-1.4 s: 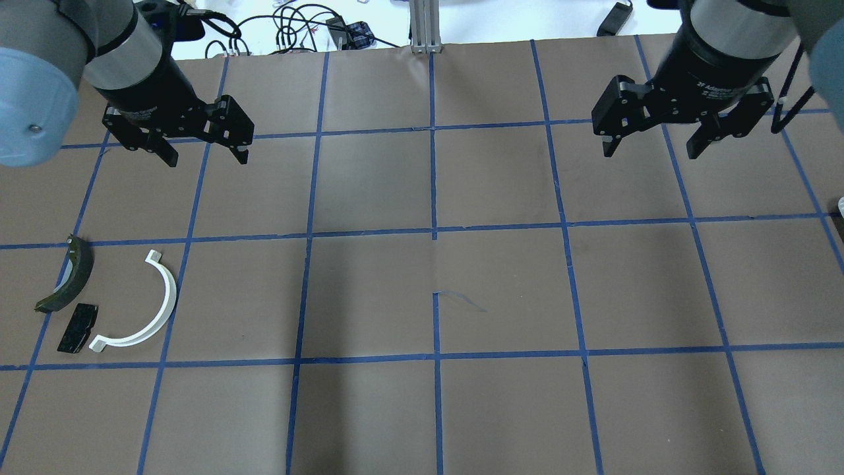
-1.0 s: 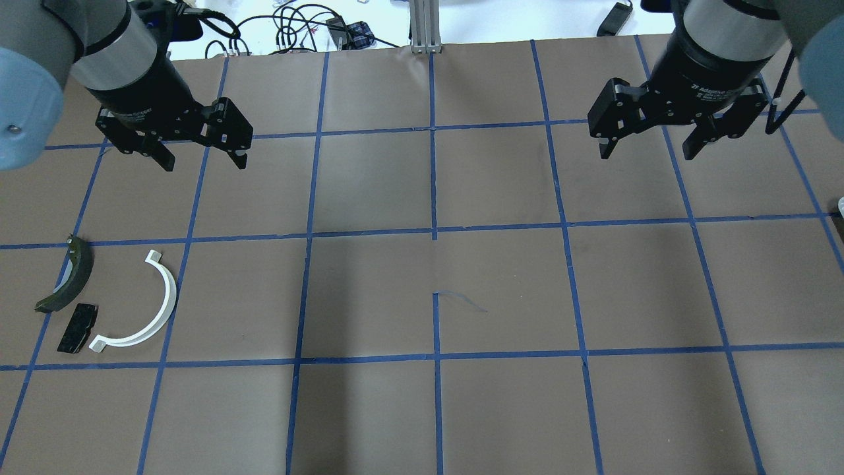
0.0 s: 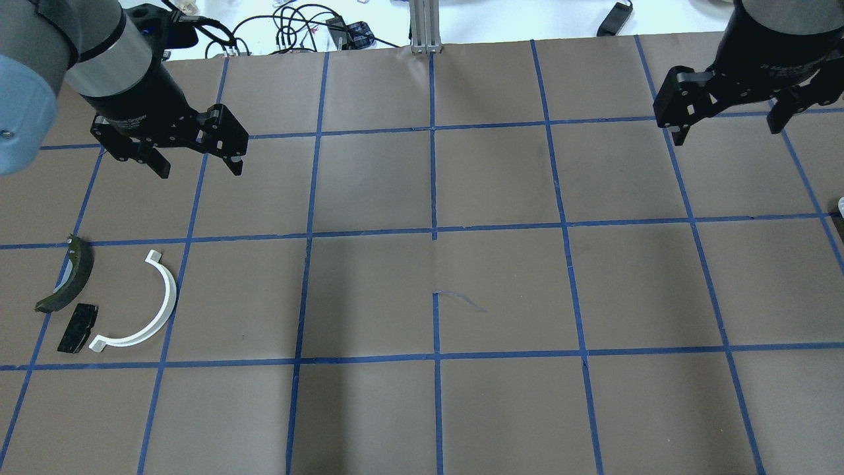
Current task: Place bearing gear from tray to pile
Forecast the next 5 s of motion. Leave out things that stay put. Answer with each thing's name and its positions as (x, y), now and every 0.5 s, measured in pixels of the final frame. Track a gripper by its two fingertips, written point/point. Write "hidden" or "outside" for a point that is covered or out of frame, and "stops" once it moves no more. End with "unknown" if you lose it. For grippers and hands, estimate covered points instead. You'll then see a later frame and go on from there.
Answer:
robot's right gripper: (676, 139)/(765, 126) (764, 127)/outside outside outside outside outside outside outside outside outside outside

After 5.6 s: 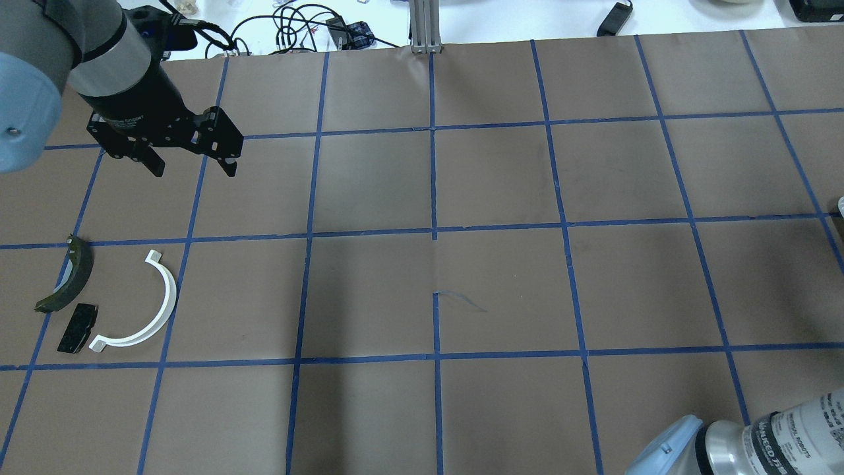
small black bearing gear: hidden hidden hidden hidden (663, 178) (520, 217) (421, 259) stops
robot's left gripper: (166, 171)/(231, 171) (165, 171)/(231, 172) (164, 171)/(230, 171) (166, 171)/(231, 170) (170, 172)/(235, 171) (175, 174)/(240, 173) (177, 176)/(242, 175) (177, 178)/(241, 177) (207, 177)/(267, 178) (291, 196)/(346, 199) (353, 225)/(403, 228)
robot's right gripper: outside outside outside (826, 178)/(835, 168) (631, 184)/(643, 178) (480, 229)/(493, 227) (428, 263)/(441, 262) (443, 224)/(490, 219) (555, 176)/(609, 164) (705, 175)/(759, 156) outside

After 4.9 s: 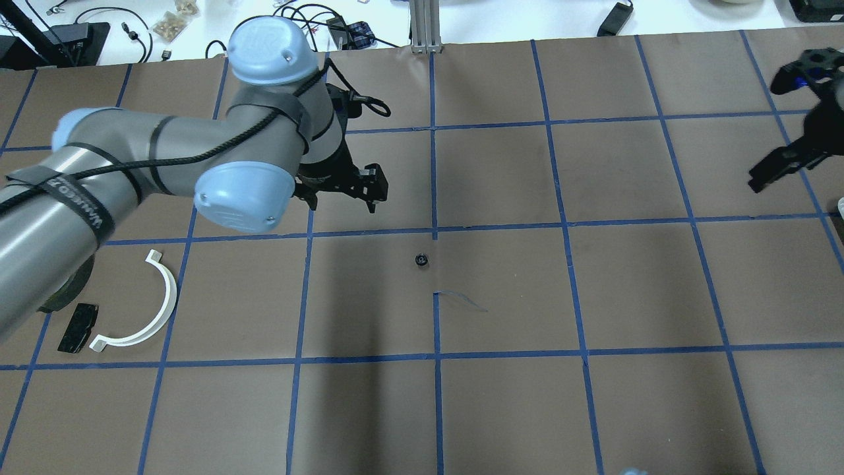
small black bearing gear: (421, 260) (421, 260) (421, 260) (421, 260) (421, 260) (418, 258) (376, 231) (280, 198) (166, 204) (100, 219) (114, 252)
small black bearing gear: hidden hidden hidden hidden hidden hidden hidden hidden hidden (479, 230) (416, 250)
robot's left gripper: (340, 218)/(391, 220) (378, 240)/(425, 243) (397, 252)/(442, 256) (404, 259)/(442, 263) (404, 259)/(440, 264) (415, 261)/(427, 263) (386, 238)/(398, 239) (267, 183)/(281, 183) (136, 181)/(151, 181) (90, 225)/(103, 224) (112, 257)/(124, 257)
robot's right gripper: (818, 202)/outside outside outside outside outside outside outside (814, 215)/(819, 210) (616, 211)/(623, 208) (455, 236)/(463, 235) (408, 258)/(416, 258)

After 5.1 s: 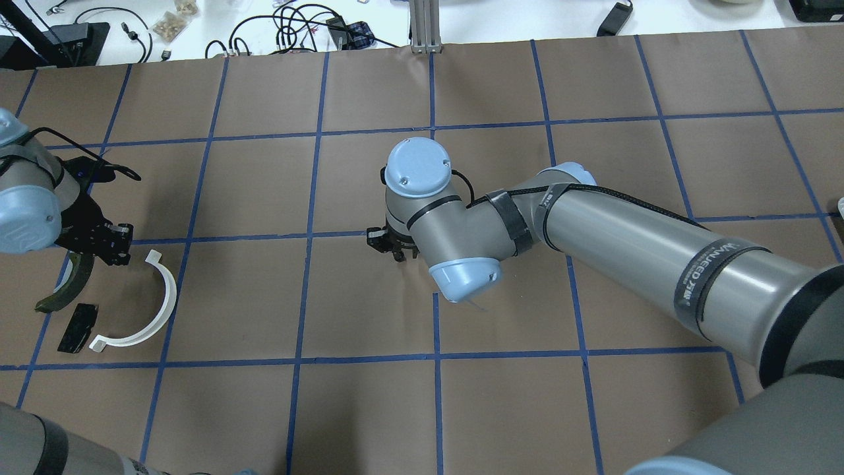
small black bearing gear: (117, 261) (122, 274) (119, 283) (118, 288) (120, 289) (120, 289) (120, 289) (120, 289) (120, 289) (120, 289) hidden
robot's left gripper: (115, 262)/(127, 262) (121, 279)/(133, 278) (110, 286)/(123, 285) (99, 278)/(133, 275) (92, 207)/(142, 205) (168, 159)/(220, 155) (278, 168)/(329, 167) (332, 199)/(381, 201) (345, 235)/(390, 237) (364, 247)/(409, 248) (375, 255)/(414, 257)
robot's right gripper: (405, 256)/(419, 255) (417, 204)/(468, 198) (505, 170)/(570, 159) (610, 171)/(685, 160) (621, 138)/(697, 127) (610, 131)/(686, 127) (605, 135)/(680, 133) stops

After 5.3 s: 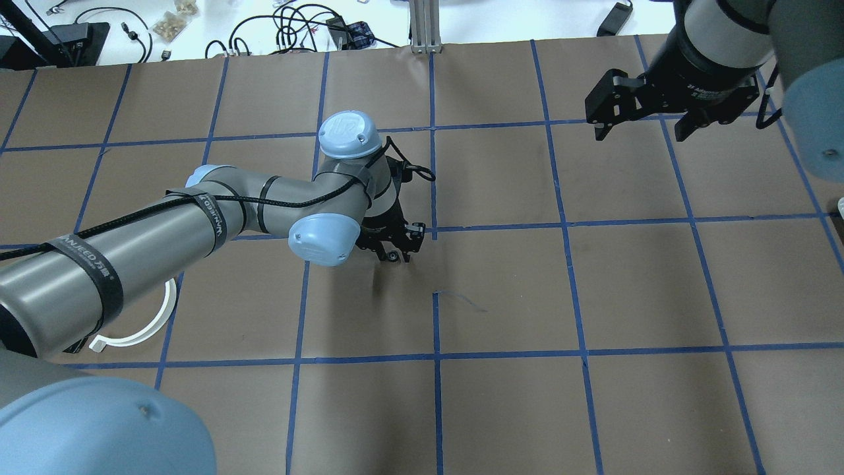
small black bearing gear: (393, 256) (383, 247) (300, 213) (183, 194) (112, 205) (108, 225) (104, 244) (103, 260) (106, 268) (110, 277) (110, 283)
robot's left gripper: (381, 257)/(408, 258) (385, 250)/(397, 250) (305, 213)/(317, 213) (169, 188)/(182, 188) (84, 209)/(97, 210) (56, 229)/(67, 231) (79, 247)/(89, 249) (101, 260)/(111, 262) (110, 272)/(119, 274) (105, 277)/(115, 280) (104, 289)/(113, 291)

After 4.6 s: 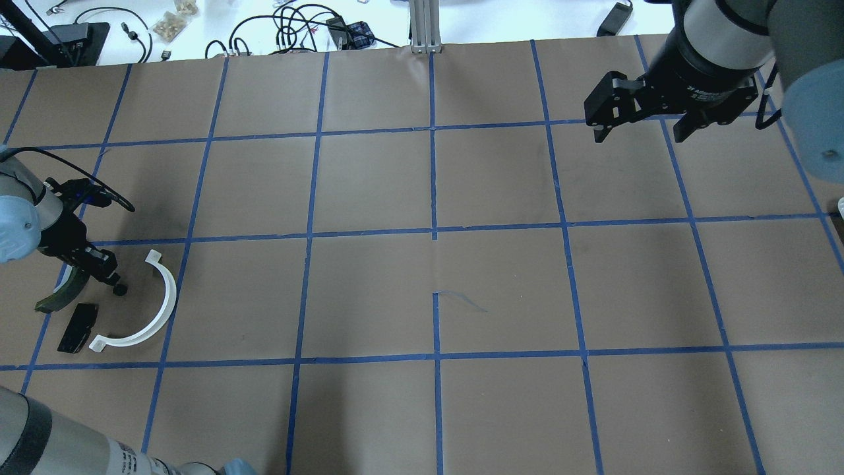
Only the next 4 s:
robot's left gripper: (106, 279)/(116, 281) (101, 289)/(111, 292) (99, 291)/(109, 294) (84, 282)/(112, 289) (57, 250)/(95, 259) (69, 179)/(119, 178) (106, 131)/(168, 125) (151, 146)/(216, 140) (203, 178)/(269, 173)

